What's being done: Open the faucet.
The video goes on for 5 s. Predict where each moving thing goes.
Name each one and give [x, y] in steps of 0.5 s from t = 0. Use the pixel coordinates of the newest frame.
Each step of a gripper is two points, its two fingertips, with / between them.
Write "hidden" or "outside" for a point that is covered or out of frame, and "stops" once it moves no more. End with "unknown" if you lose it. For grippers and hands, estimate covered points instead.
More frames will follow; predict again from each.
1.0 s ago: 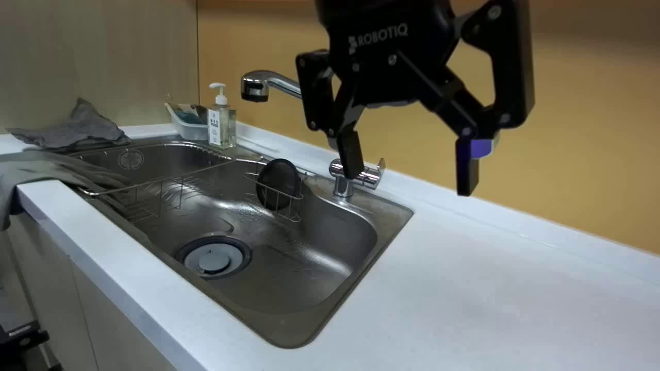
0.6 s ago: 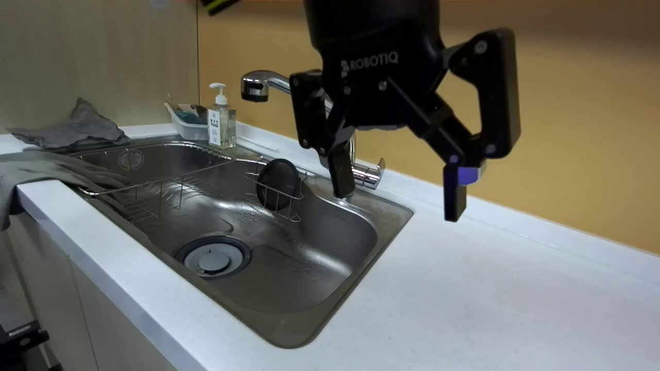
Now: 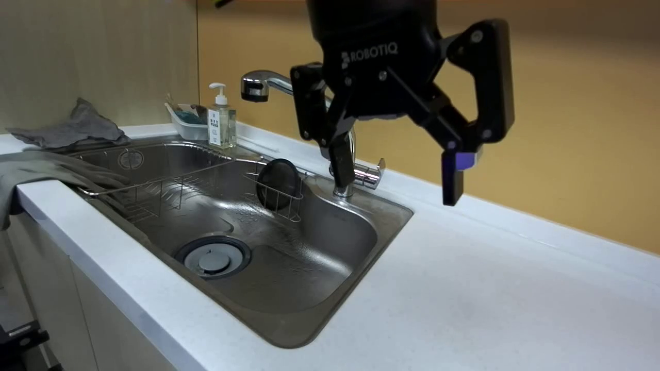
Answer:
gripper: [448, 200]/[349, 185] [396, 150]/[330, 146] [377, 128]/[333, 120] [377, 131]/[334, 122] [373, 143]/[335, 131] [389, 146]/[354, 134] [401, 158]/[367, 147] [405, 169]/[372, 157] [419, 174]/[384, 162] [423, 177]/[389, 165] [451, 195]/[415, 180]

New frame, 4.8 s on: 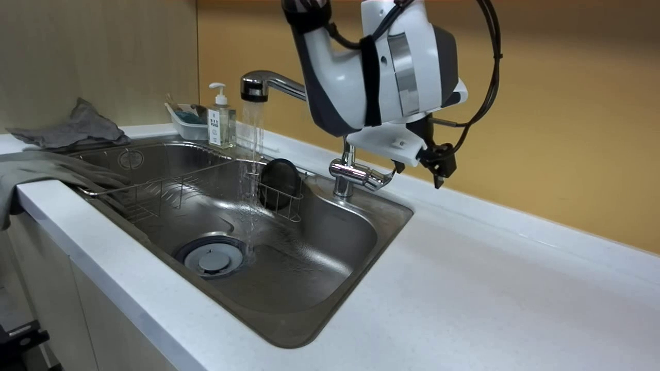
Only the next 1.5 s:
gripper: [437, 184]/[402, 170] [455, 201]/[418, 186] [455, 171]/[419, 159] [451, 132]/[413, 127]

